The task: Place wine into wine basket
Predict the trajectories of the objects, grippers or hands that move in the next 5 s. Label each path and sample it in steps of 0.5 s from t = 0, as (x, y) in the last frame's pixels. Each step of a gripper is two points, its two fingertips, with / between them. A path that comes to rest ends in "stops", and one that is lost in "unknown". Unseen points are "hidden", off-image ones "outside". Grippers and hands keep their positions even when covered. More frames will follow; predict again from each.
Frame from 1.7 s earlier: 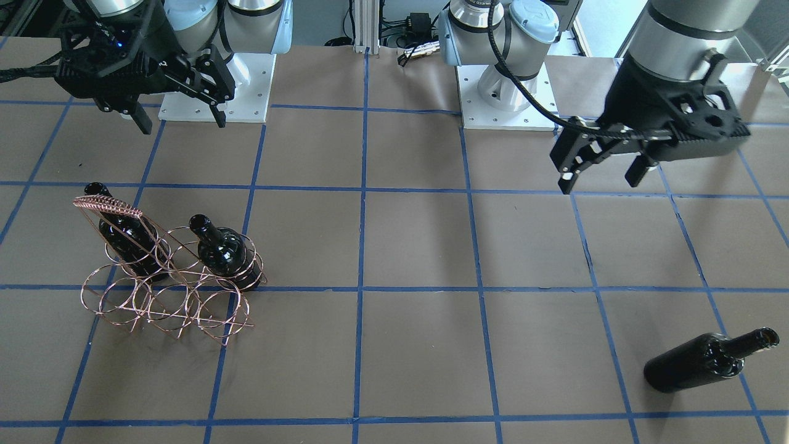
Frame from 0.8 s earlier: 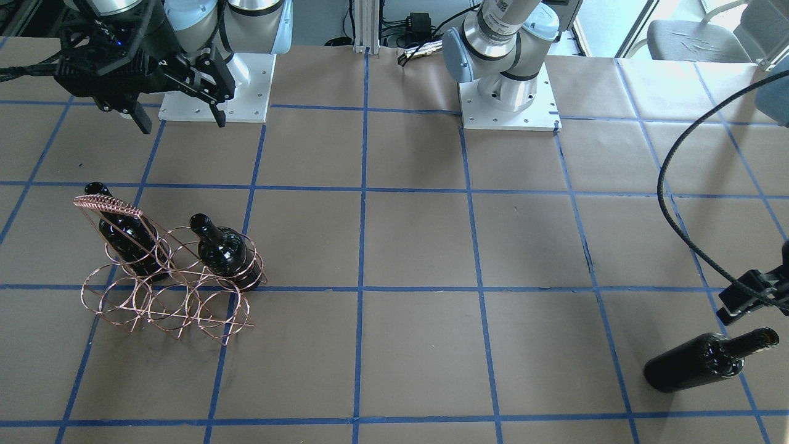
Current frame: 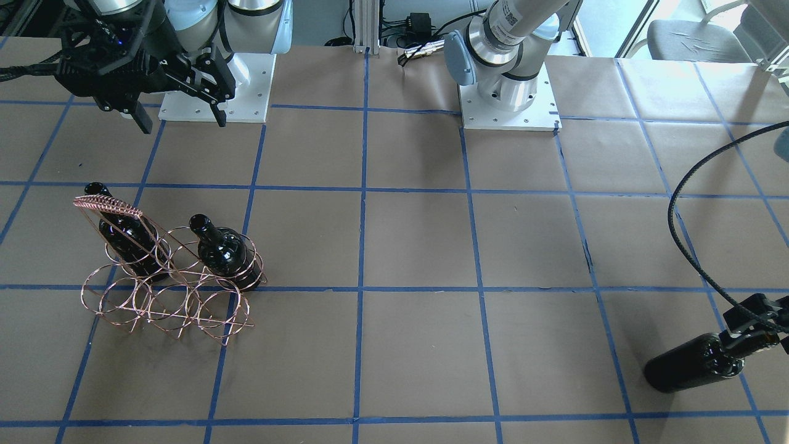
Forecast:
dark wine bottle: (704, 361) (698, 352) (693, 344) (609, 307) (504, 262) (450, 237) (437, 228) stops
robot's left gripper: (783, 346)/(727, 341) (770, 347)/(729, 343) (758, 334)/(738, 332) (666, 277)/(646, 275) (535, 226)/(516, 228) (460, 202)/(441, 205) (456, 201)/(438, 204) (452, 202)/(433, 205) (488, 195)/(439, 202) (581, 187)/(525, 189) (609, 150)/(549, 148)
robot's right gripper: (222, 127)/(154, 133) (223, 127)/(155, 134) (223, 128)/(155, 134) (223, 128)/(155, 134) (223, 128)/(155, 134) (223, 128)/(155, 135) (223, 128)/(155, 135) (222, 128)/(154, 134) (222, 127)/(154, 133) (220, 120)/(151, 126) (263, 103)/(195, 108)

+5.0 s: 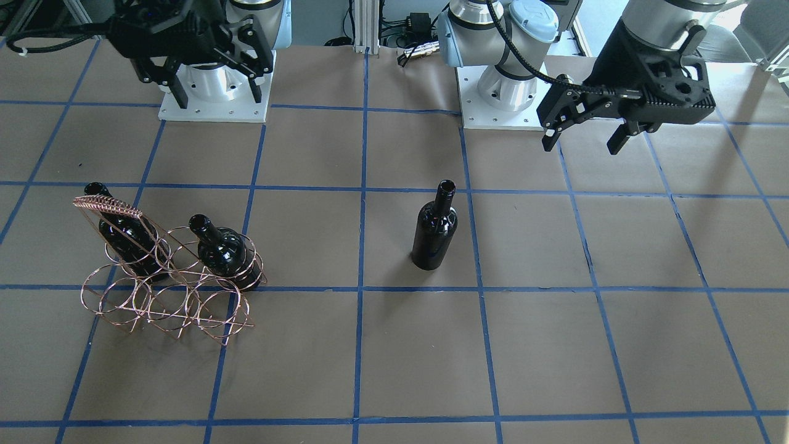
dark wine bottle: (435, 229) (435, 229) (435, 229) (435, 229) (435, 229) (435, 229) (435, 229) (435, 229) (434, 228) (372, 205) (278, 172)
robot's left gripper: (608, 151)/(549, 149) (666, 128)/(601, 134) (711, 123)/(649, 133) stops
robot's right gripper: (260, 103)/(192, 109) (343, 89)/(280, 90) (427, 119)/(369, 120) (477, 166)/(426, 166) (478, 185)/(428, 187) (471, 191)/(426, 193) (462, 200)/(426, 202) (459, 203)/(431, 205) (453, 204)/(435, 205) (414, 183)/(394, 183) (279, 141)/(256, 139)

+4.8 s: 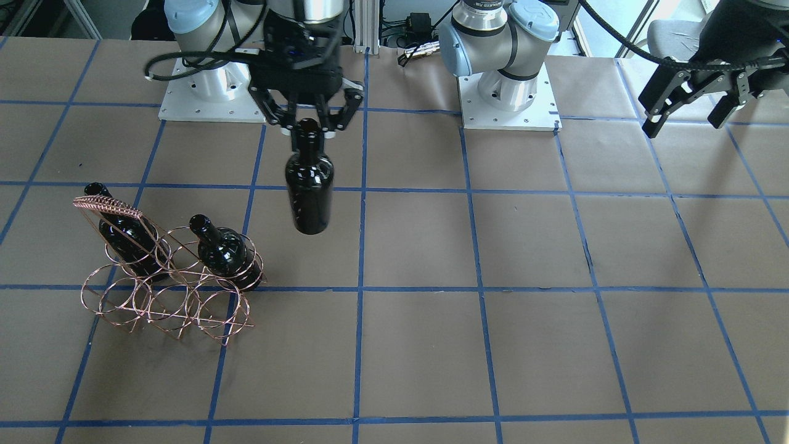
dark wine bottle: (309, 183) (207, 148) (174, 168) (165, 191) (161, 212) (161, 224) (165, 230) (169, 235) stops
robot's left gripper: (710, 125)/(649, 134) (709, 125)/(649, 134) (676, 130)/(617, 137) (592, 136)/(536, 145) (574, 142)/(518, 152) (586, 154)/(529, 167) (588, 161)/(530, 174) stops
robot's right gripper: (327, 156)/(304, 154) (200, 116)/(175, 114) (165, 135)/(141, 134) (145, 157)/(121, 156) (140, 182)/(116, 180) (144, 198)/(121, 197) (149, 206)/(126, 204) (158, 215)/(136, 213) (163, 220)/(142, 218) (161, 221)/(141, 218) (168, 213)/(112, 207)

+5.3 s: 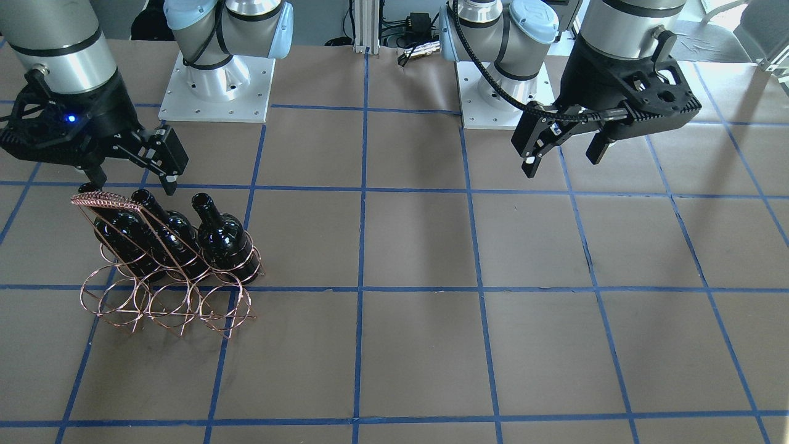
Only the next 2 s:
robot's right gripper: (173, 194)/(107, 187) (241, 127)/(172, 123) (250, 121)/(179, 119) (245, 123)/(174, 122) (243, 126)/(172, 126)

